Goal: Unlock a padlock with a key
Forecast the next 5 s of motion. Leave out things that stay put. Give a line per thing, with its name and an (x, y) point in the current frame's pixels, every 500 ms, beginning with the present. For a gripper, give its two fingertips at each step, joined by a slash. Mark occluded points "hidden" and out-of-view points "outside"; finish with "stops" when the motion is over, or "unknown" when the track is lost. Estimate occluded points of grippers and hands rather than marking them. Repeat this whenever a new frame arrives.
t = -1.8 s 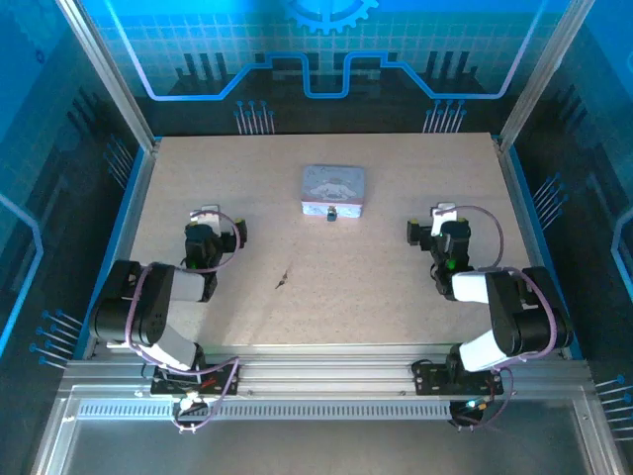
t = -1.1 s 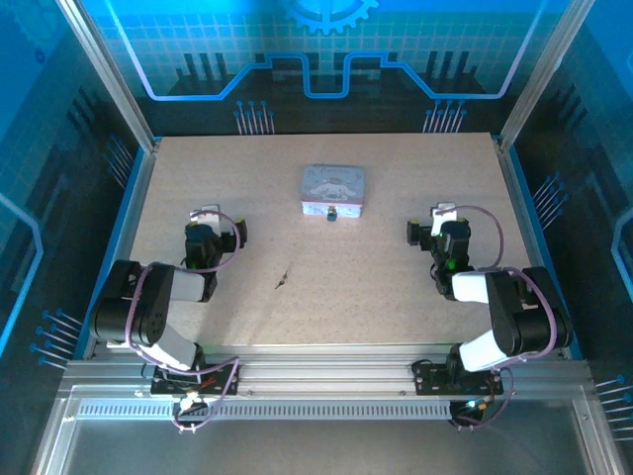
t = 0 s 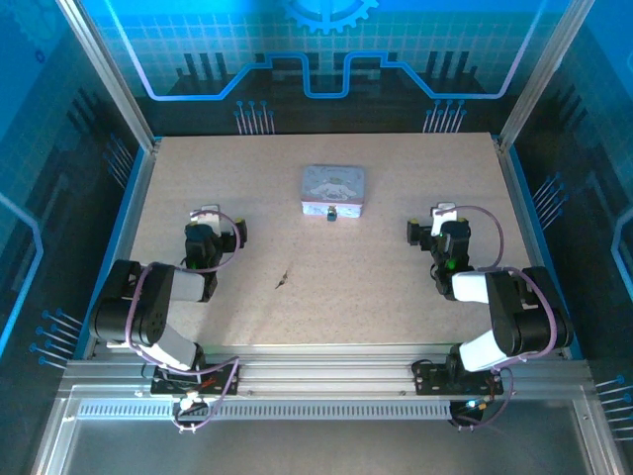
small metal key: (283, 279) (283, 279) (283, 279) (283, 279) (283, 279) (283, 279) (283, 279) hidden (281, 278) (299, 263) (318, 248)
robot's left gripper: (202, 221)/(236, 220) (193, 210)/(222, 205) (241, 266)/(258, 261) (261, 285)/(273, 281) (271, 278)/(281, 275) (279, 276)/(288, 273) (281, 276)/(287, 274) (282, 274)/(282, 274) (281, 270)/(281, 270) (293, 255)/(293, 255) (320, 240)/(320, 240)
robot's right gripper: (417, 220)/(451, 220) (414, 187)/(449, 190) (337, 252)/(369, 244) (346, 282)/(378, 276) (336, 272)/(368, 266) (335, 272)/(368, 266) (336, 273)/(368, 266) (337, 272)/(370, 266) (349, 269)/(381, 268) (361, 247)/(385, 249) (347, 235)/(354, 232)

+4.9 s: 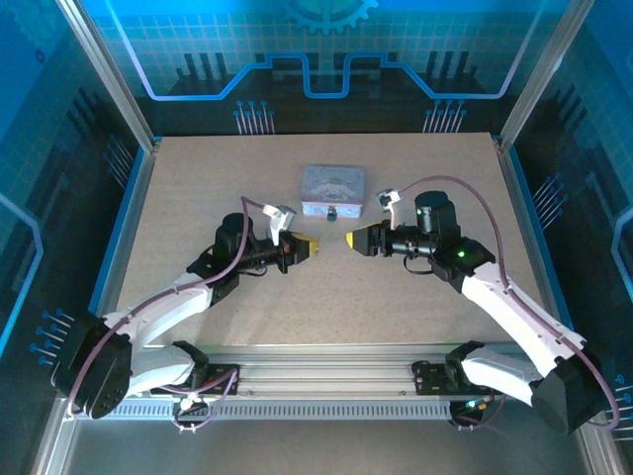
small metal key: (316, 247) (326, 248) (335, 249) (338, 249) (337, 249) (336, 237) (331, 240) (329, 242) (328, 246) stops
robot's left gripper: (316, 242)/(316, 242) (330, 241)/(330, 241) (340, 246)/(340, 246) (340, 245)/(340, 245) (339, 245)/(339, 245) (320, 235)/(328, 251) (323, 240)/(328, 252) (327, 241)/(329, 248) stops
robot's right gripper: (348, 235)/(359, 232) (342, 236)/(345, 234) (338, 235)/(342, 232) (339, 241)/(342, 239) (340, 240)/(340, 240) (342, 227)/(342, 227) (330, 234)/(330, 234) (329, 234)/(329, 234) (329, 237)/(329, 237) (329, 235)/(333, 229) (326, 241)/(330, 236)

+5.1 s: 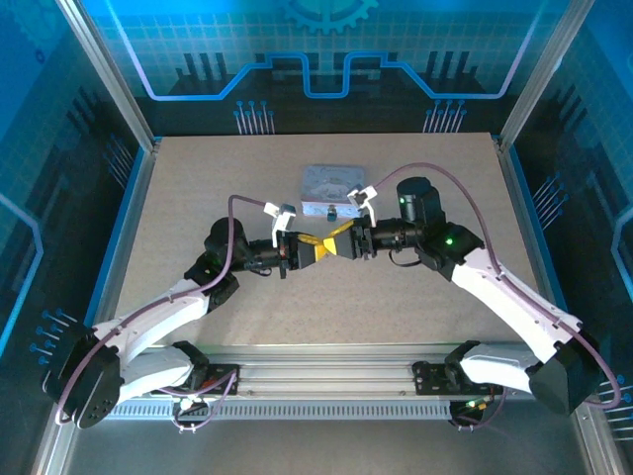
small metal key: (327, 249) (327, 249) (327, 249) (326, 248) (326, 248) (326, 247) (325, 246) (320, 245) (298, 250) (290, 249) (293, 246)
robot's left gripper: (328, 245)/(328, 245) (327, 243)/(329, 251) (326, 245)/(327, 247) (325, 245)/(327, 248) (325, 245)/(326, 249) (325, 244)/(326, 246) (326, 245)/(326, 245) (318, 244)/(318, 244) (292, 252)/(292, 252) (282, 258)/(282, 258) (288, 250)/(288, 250)
robot's right gripper: (326, 241)/(329, 238) (327, 239)/(327, 239) (326, 239)/(326, 239) (328, 238)/(328, 238) (328, 237)/(328, 237) (328, 238)/(328, 238) (327, 237)/(328, 237) (332, 229)/(341, 225) (334, 229)/(349, 228) (327, 219)/(341, 218) (326, 219)/(339, 219)

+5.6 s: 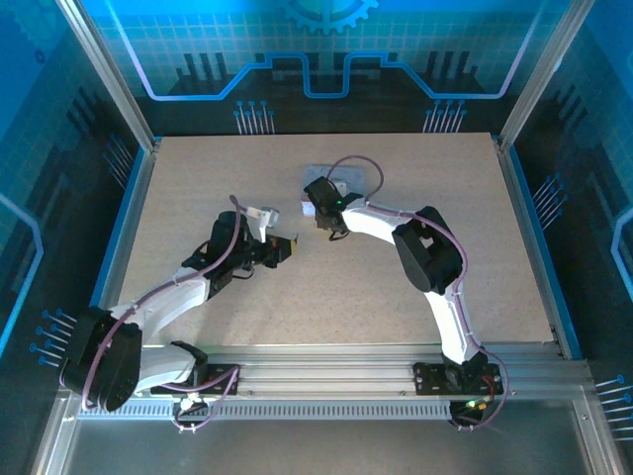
small metal key: (296, 241) (294, 240) (292, 239) (291, 242) (292, 258) (295, 264) (298, 267) (302, 270) (306, 264) (311, 256) (311, 256)
light blue tin box: (333, 191) (332, 188) (332, 187) (332, 196) (324, 210) (319, 216) (315, 221) (310, 226) stops
robot's left gripper: (293, 243)/(293, 243) (292, 241)/(292, 241) (289, 242)/(289, 242) (287, 244)/(287, 244) (288, 257)/(288, 257) (295, 267)/(295, 267) (292, 272)/(292, 272) (300, 272)/(300, 272) (305, 264)/(305, 264) (308, 259)/(308, 259) (309, 261)/(309, 261)
robot's right gripper: (327, 216)/(340, 217) (324, 213)/(337, 214) (326, 213)/(332, 214) (329, 222)/(334, 222) (320, 239)/(326, 239) (309, 249)/(314, 249) stops

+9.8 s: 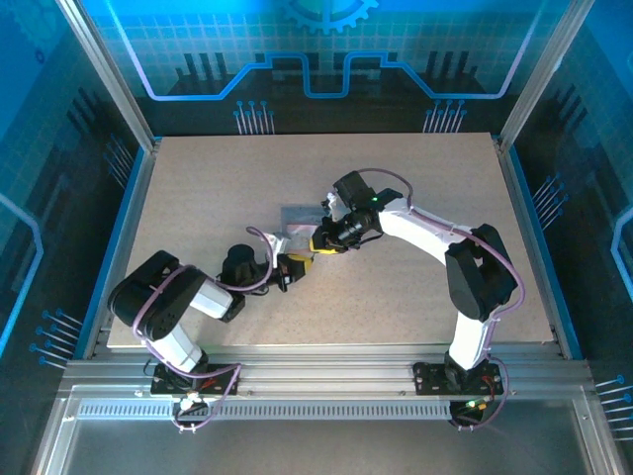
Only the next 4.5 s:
small metal key: (314, 257) (315, 259) (315, 262) (312, 267) (311, 268) (310, 269) (309, 270) (308, 270) hidden hidden
small dark padlock: (313, 247) (314, 249) (314, 253) (312, 260) (311, 261) (311, 262) (311, 263) (311, 263) hidden hidden
robot's left gripper: (311, 260)/(311, 260) (312, 259)/(312, 259) (313, 262)/(313, 262) (310, 266)/(310, 266) (308, 268)/(308, 268) (307, 269)/(307, 269) (306, 269)/(306, 269) (307, 272)/(307, 272) stops
robot's right gripper: (314, 249)/(318, 250) (315, 252)/(319, 253) (315, 256)/(319, 257) (310, 260)/(319, 263) (310, 258)/(324, 263) (301, 261)/(315, 266) (307, 261)/(313, 263) (308, 262)/(312, 264) (308, 263)/(311, 264) (302, 260)/(315, 266)

